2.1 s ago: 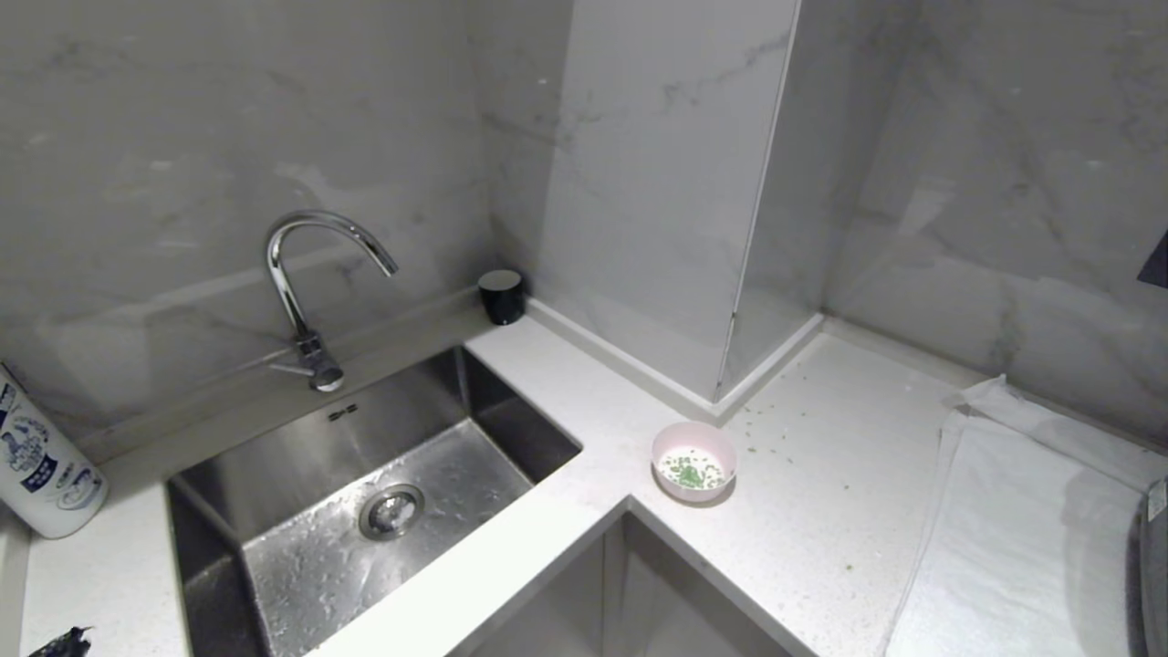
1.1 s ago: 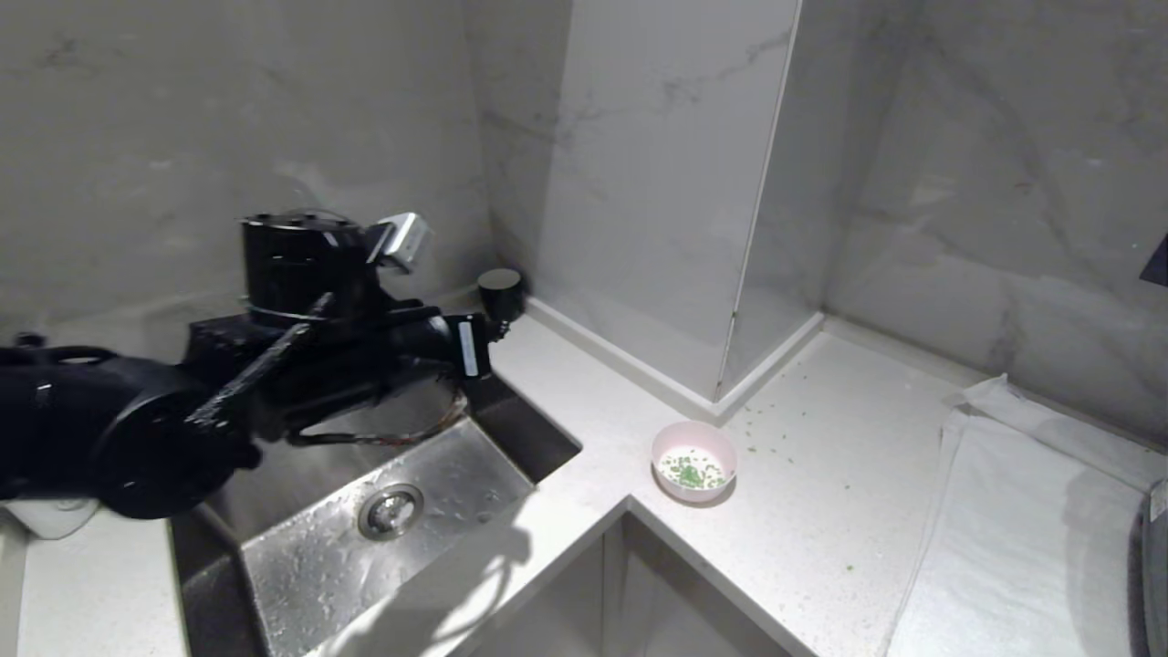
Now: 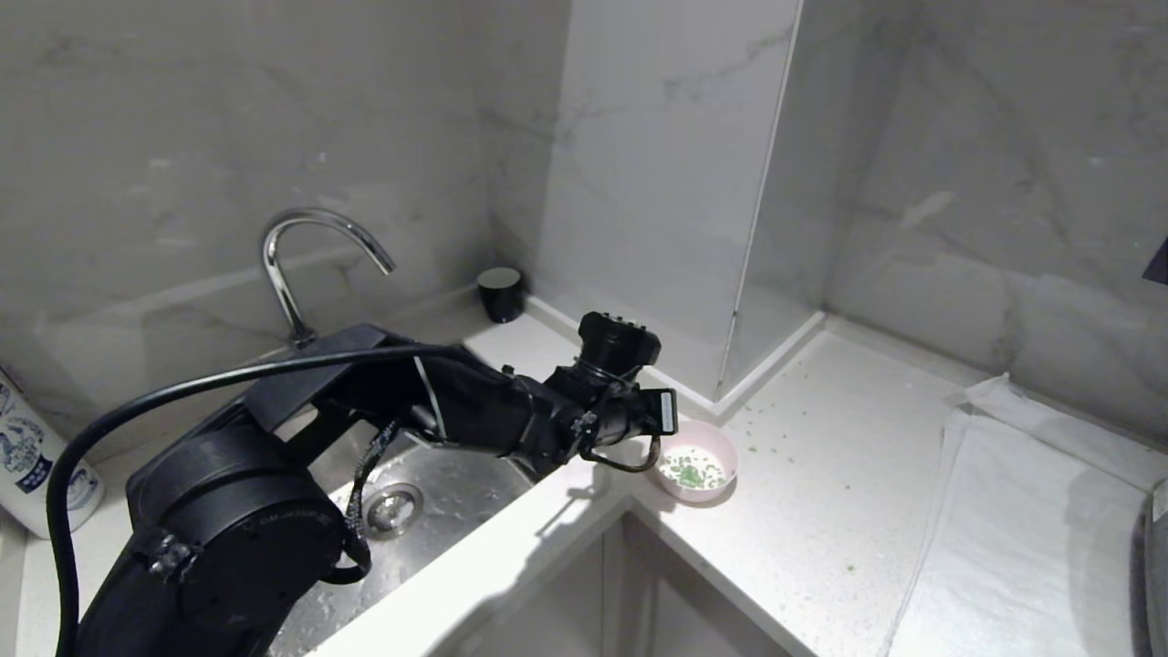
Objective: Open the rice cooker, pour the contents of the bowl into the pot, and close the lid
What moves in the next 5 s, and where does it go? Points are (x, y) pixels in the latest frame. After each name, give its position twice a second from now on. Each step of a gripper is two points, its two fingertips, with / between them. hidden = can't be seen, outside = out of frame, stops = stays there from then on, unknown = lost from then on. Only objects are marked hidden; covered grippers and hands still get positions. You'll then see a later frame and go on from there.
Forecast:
pink bowl: (694, 462) (694, 462) (694, 462) (694, 462) (698, 464) (707, 470) (703, 475) (671, 470) (633, 451) stops
robot's left gripper: (655, 409)/(659, 409) (642, 421)/(686, 423) (630, 444)/(690, 454) (634, 459)/(700, 472) (646, 460)/(693, 470) (673, 467)/(675, 468) (669, 473)/(671, 473) (630, 454)/(633, 454) (589, 441)/(591, 441) (587, 445)/(589, 445) (581, 441)/(603, 441)

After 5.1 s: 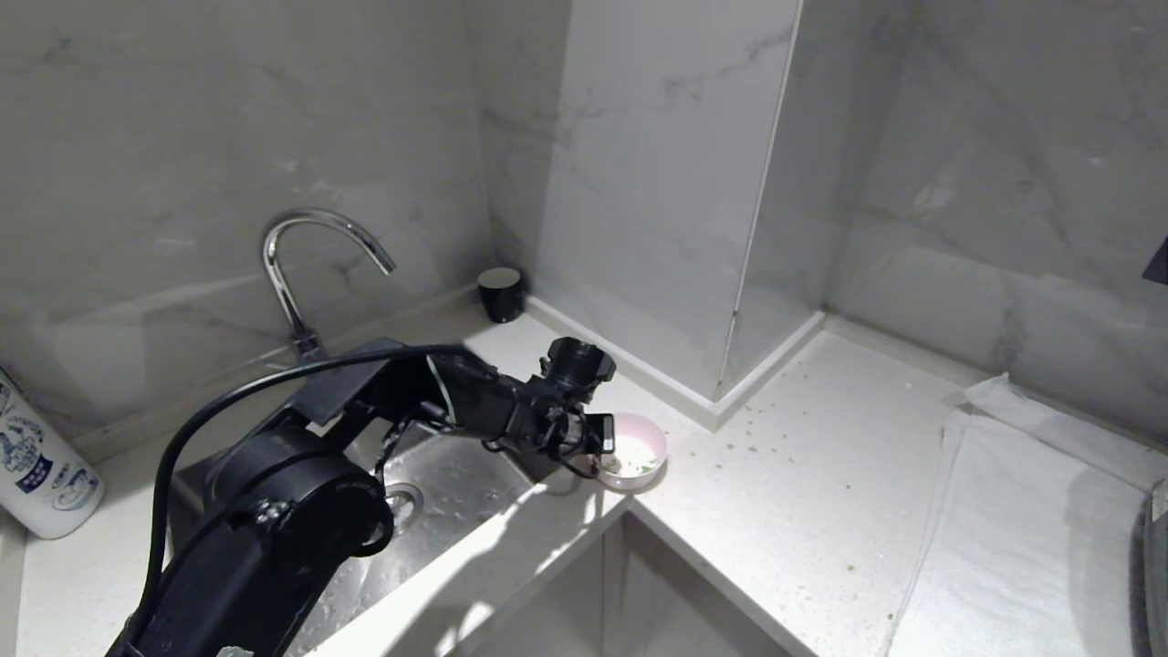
robot's left gripper: (579, 440)/(606, 440) (553, 432)/(608, 429) (447, 433)/(519, 417) (287, 420)/(363, 381) (233, 407)/(305, 364) (244, 398)/(307, 355) (259, 398)/(303, 365) (276, 384)/(278, 383) (276, 390)/(278, 388) (284, 396)/(291, 390) (263, 389)/(303, 359)

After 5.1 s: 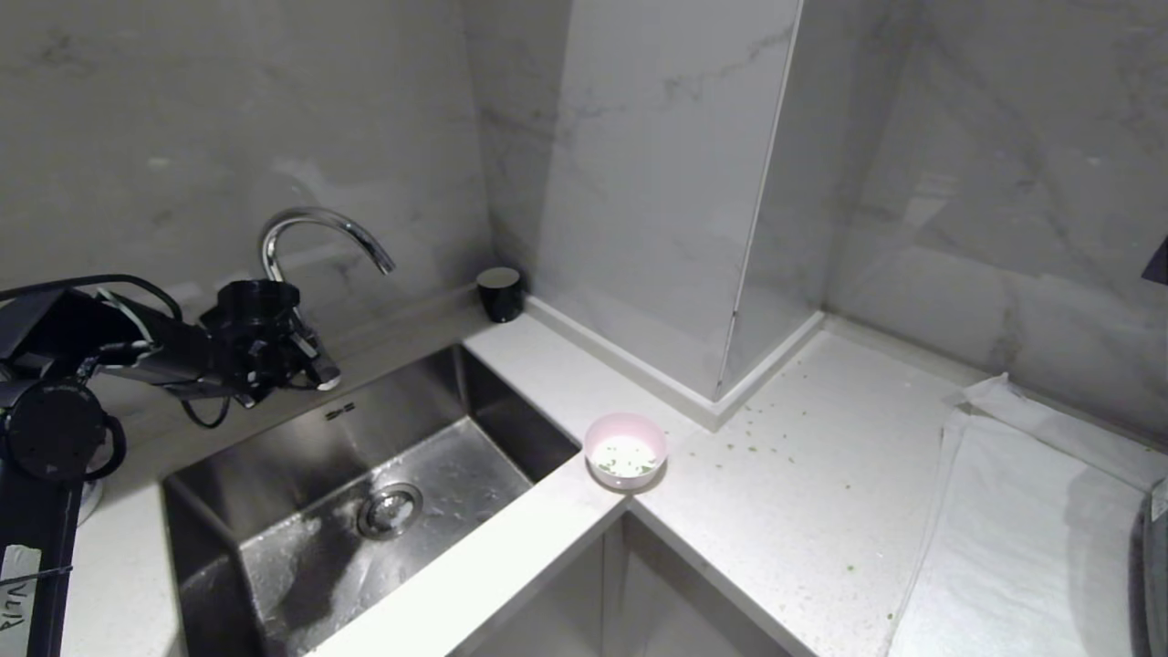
robot's left gripper: (261, 387)/(303, 355) (260, 386)/(311, 347) (262, 386)/(312, 347) (280, 370)/(286, 365) (280, 382)/(285, 378) (282, 391)/(287, 388) (278, 390)/(287, 385) (264, 404)/(303, 376) (262, 405)/(314, 368) (270, 417)/(329, 374) (355, 419)/(422, 384)

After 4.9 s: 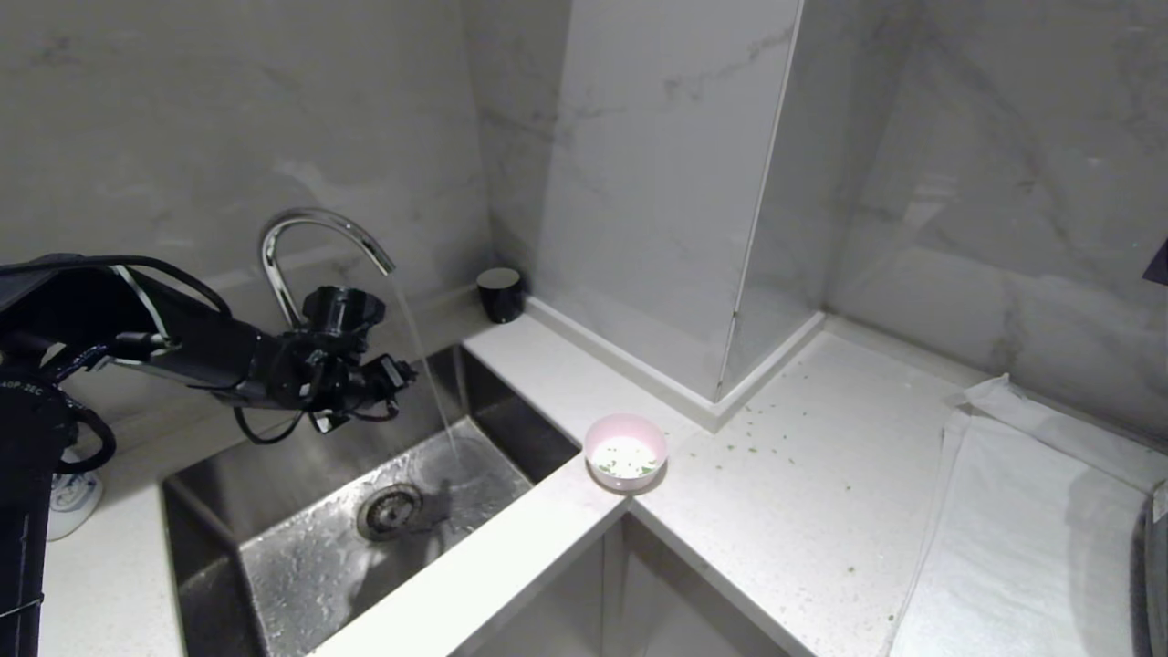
pink bowl: (626, 453) (626, 453) (626, 453) (626, 453) (626, 453) (626, 453) (626, 453) (621, 460) (593, 466) (537, 446) (489, 428)
robot's left gripper: (341, 419)/(407, 381) (453, 394)/(524, 371) (540, 388)/(610, 376) (555, 412)/(623, 412) (556, 441)/(623, 445) (566, 455)/(624, 461) (590, 456)/(597, 457) (586, 456)/(590, 456) (552, 457)/(556, 458) (500, 443)/(504, 442) (446, 439)/(449, 438)

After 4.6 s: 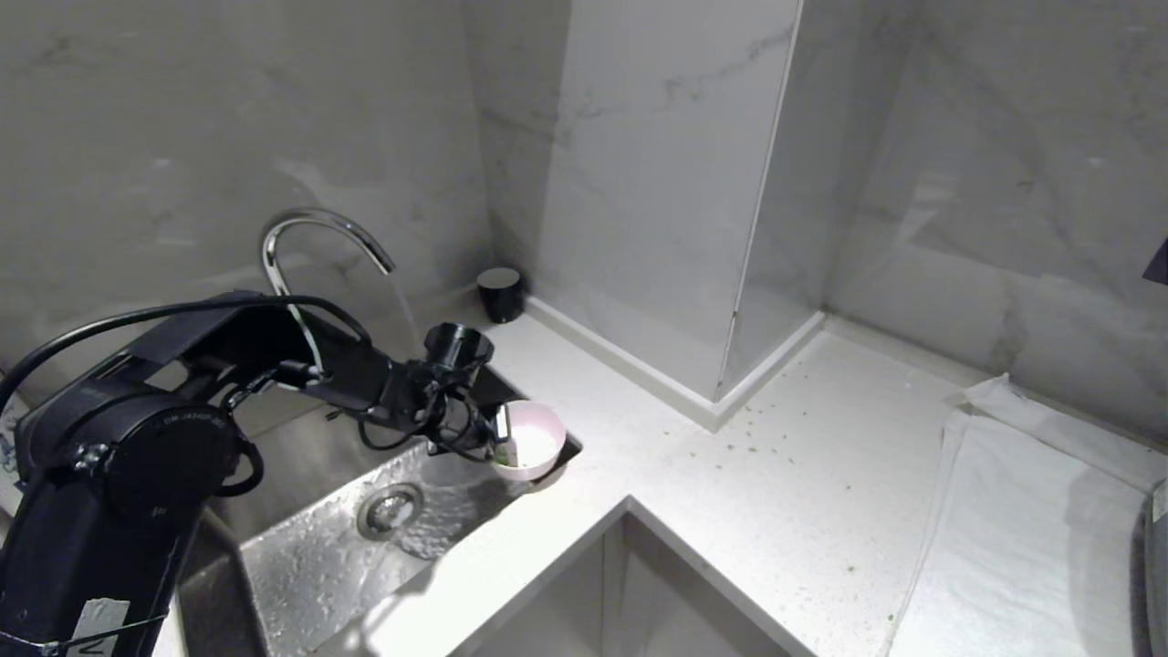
pink bowl: (526, 442) (480, 425) (444, 409) (430, 397) (428, 387) stops
robot's left gripper: (490, 442)/(494, 441) (439, 437)/(442, 435) (409, 419)/(412, 417) (398, 409)/(402, 408) (395, 399)/(399, 397) stops

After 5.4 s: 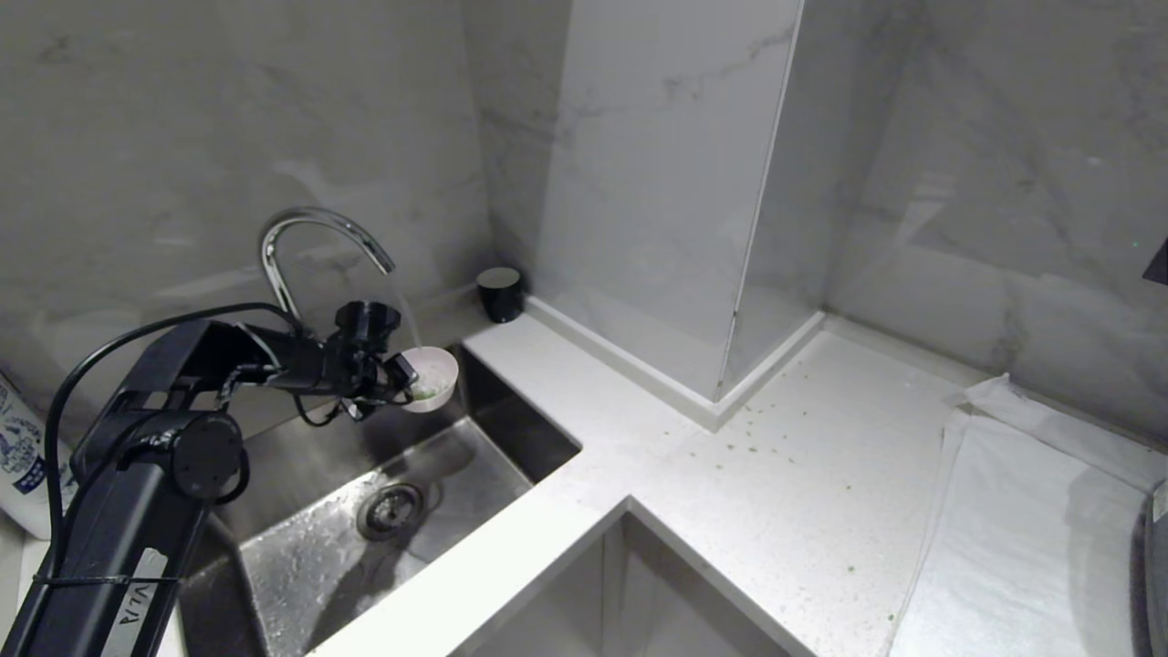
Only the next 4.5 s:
pink bowl: (423, 380) (423, 380) (424, 381) (431, 392) (460, 394) (515, 401) (569, 418) (604, 437) (618, 452) (623, 458)
robot's left gripper: (392, 393)/(395, 391) (391, 393)/(394, 391) (391, 394)/(394, 392) (398, 405)/(401, 403) (429, 407)/(432, 405) (482, 411)/(486, 409) (536, 421)/(540, 420) (572, 443)/(576, 442) (582, 458)/(586, 457) (588, 462)/(592, 461)

